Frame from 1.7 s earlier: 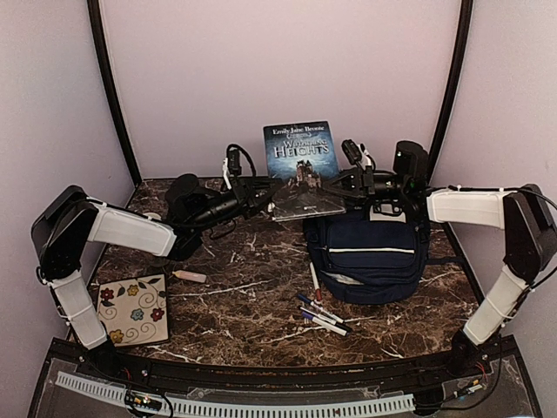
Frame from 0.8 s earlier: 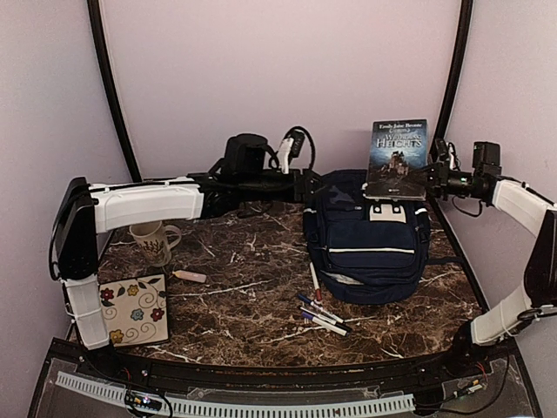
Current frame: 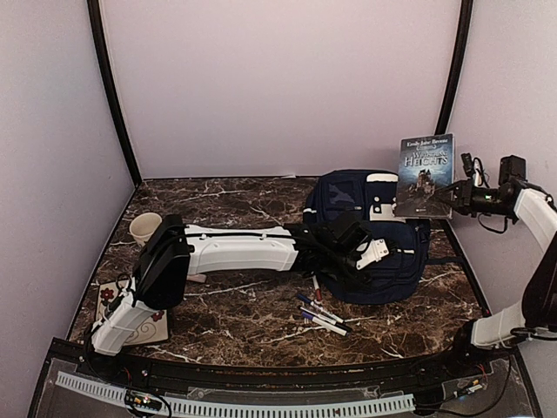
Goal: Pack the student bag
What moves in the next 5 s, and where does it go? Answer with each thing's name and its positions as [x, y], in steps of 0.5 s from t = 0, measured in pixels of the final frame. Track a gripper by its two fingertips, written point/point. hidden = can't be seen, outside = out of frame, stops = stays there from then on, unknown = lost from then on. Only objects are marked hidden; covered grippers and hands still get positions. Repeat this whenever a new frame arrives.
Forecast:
Wuthering Heights book: [425, 176] [425, 181] [426, 185] [427, 176] [427, 187] [437, 197] [441, 194] [438, 189] [436, 192] stops
navy blue backpack: [366, 237] [366, 237] [366, 237] [365, 223] [362, 213] [362, 212] [363, 216] stops
robot's left gripper: [363, 265]/[369, 283] [372, 276]/[374, 292] [373, 279]/[374, 287] [373, 263]/[373, 264] [358, 221]/[359, 222] [351, 247]/[353, 248] [362, 246]/[365, 249] [371, 220]/[380, 230] [360, 245]/[370, 255] [364, 250]/[366, 253] [365, 249]/[366, 250]
robot's right gripper: [436, 193]/[438, 196] [437, 201]/[440, 203] [437, 201]/[440, 203] [444, 183]/[446, 185] [440, 199]/[442, 201] [450, 212]/[455, 213] [448, 206]/[453, 207] [449, 206]/[454, 206] [448, 208]/[452, 209] stops

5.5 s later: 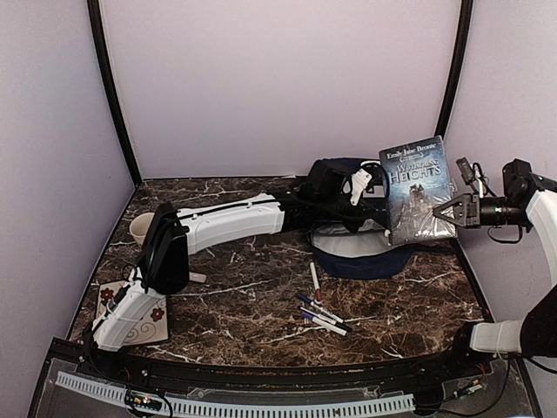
Wuthering Heights book: [419, 192] [396, 198] [370, 245] [355, 248] [347, 242] [357, 225] [361, 220] [366, 223] [365, 227] stops
robot's left gripper: [371, 211]/[372, 212] [360, 164]/[361, 165] [358, 154]/[359, 155] [361, 156]/[362, 156] [370, 162]/[371, 163] [372, 165]/[373, 166] [371, 177]/[372, 178] [369, 174]/[370, 175] stops
robot's right gripper: [435, 211]/[437, 212] [421, 220]/[421, 220] [394, 262]/[394, 263] [371, 250]/[373, 254] [367, 244]/[368, 248] [371, 225]/[372, 230] [375, 216]/[380, 231] [384, 235]/[397, 243] [384, 243]/[395, 248] [369, 265]/[378, 261] [368, 257]/[373, 247]

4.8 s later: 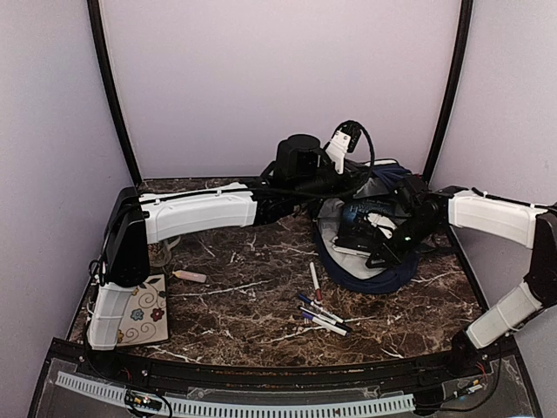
Wuthering Heights book: [363, 227] [363, 223] [363, 216] [365, 206] [366, 202] [366, 203] hidden hidden hidden hidden hidden
robot's left gripper: [369, 170]/[370, 171] [369, 171]/[370, 171] [369, 172]/[370, 172] [369, 174]/[371, 175] [368, 174]/[369, 175] [362, 195]/[363, 195] [360, 218]/[361, 219] [355, 237]/[358, 238] [318, 237]/[329, 245] [276, 244]/[291, 250] [292, 223]/[307, 219]
robot's right gripper: [368, 265]/[373, 258] [363, 255]/[368, 239] [365, 240]/[370, 227] [376, 226]/[382, 213] [375, 238]/[383, 222] [377, 273]/[381, 251] [392, 263]/[397, 240] [413, 216]/[423, 203] [385, 235]/[393, 220] [347, 244]/[357, 229] [378, 216]/[394, 207]

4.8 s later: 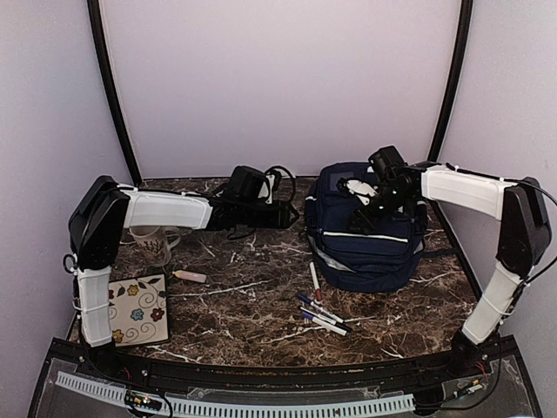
navy blue backpack: [366, 227] [366, 227] [362, 226] [349, 223] [344, 224] stops
robot's left gripper: [282, 218]/[299, 218] [297, 231]/[311, 226] [312, 227]/[313, 226] [300, 242]/[302, 241] [288, 253]/[299, 252] [279, 261]/[288, 266] [292, 259]/[298, 266] [297, 261]/[299, 263] [304, 269]/[304, 270] [288, 266]/[297, 272] [294, 259]/[303, 262]
robot's right gripper: [350, 229]/[363, 215] [404, 213]/[422, 210] [402, 221]/[417, 222] [377, 205]/[391, 205] [376, 192]/[390, 193] [362, 212]/[372, 207] [352, 234]/[361, 230] stops

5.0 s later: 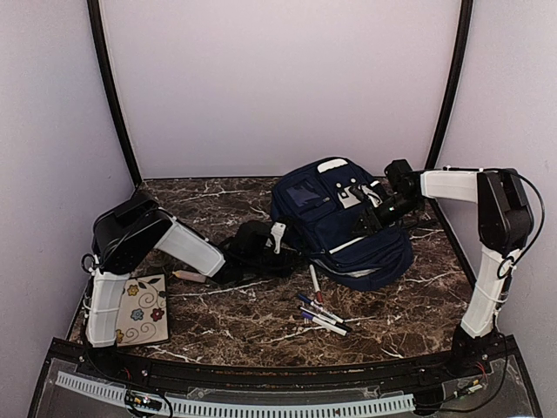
navy blue backpack: [343, 224] [343, 224] [343, 224] [342, 224] [341, 225] [341, 225] [339, 225] [339, 225] [338, 223] [334, 217] [333, 216]
robot's left gripper: [294, 259]/[303, 262] [306, 262]/[309, 262] [303, 266]/[305, 267] [313, 276]/[314, 277] [325, 286]/[327, 287] [346, 295]/[347, 296] [359, 301]/[363, 304] [345, 286]/[352, 298] [312, 264]/[317, 276] [330, 268]/[334, 282] [345, 262]/[348, 275]
robot's right gripper: [350, 234]/[358, 231] [350, 234]/[358, 231] [350, 234]/[358, 231] [349, 235]/[358, 233] [348, 236]/[357, 233] [348, 237]/[356, 234] [348, 237]/[357, 234] [374, 232]/[385, 220] [392, 269]/[405, 254] [387, 251]/[400, 240] [397, 232]/[414, 219]

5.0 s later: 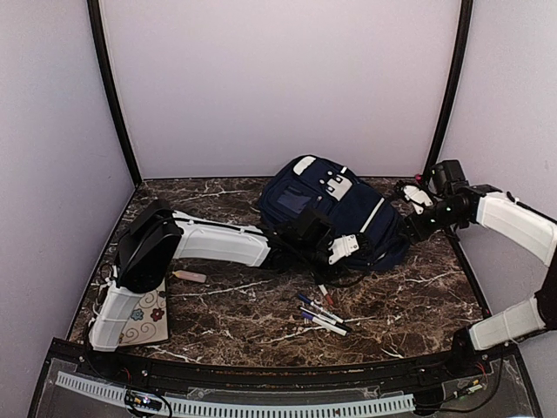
robot's left gripper: [345, 262]/[349, 276] [353, 259]/[356, 272] [354, 263]/[355, 266] [360, 261]/[361, 262] [365, 257]/[366, 258] stops
robot's right gripper: [397, 233]/[415, 220] [391, 261]/[410, 246] [389, 264]/[401, 254] [381, 261]/[390, 254] [373, 261]/[381, 255] [372, 260]/[379, 255] [378, 254]/[381, 252] [387, 255]/[387, 255] [376, 251]/[383, 246] [369, 254]/[378, 247] [372, 256]/[378, 250]

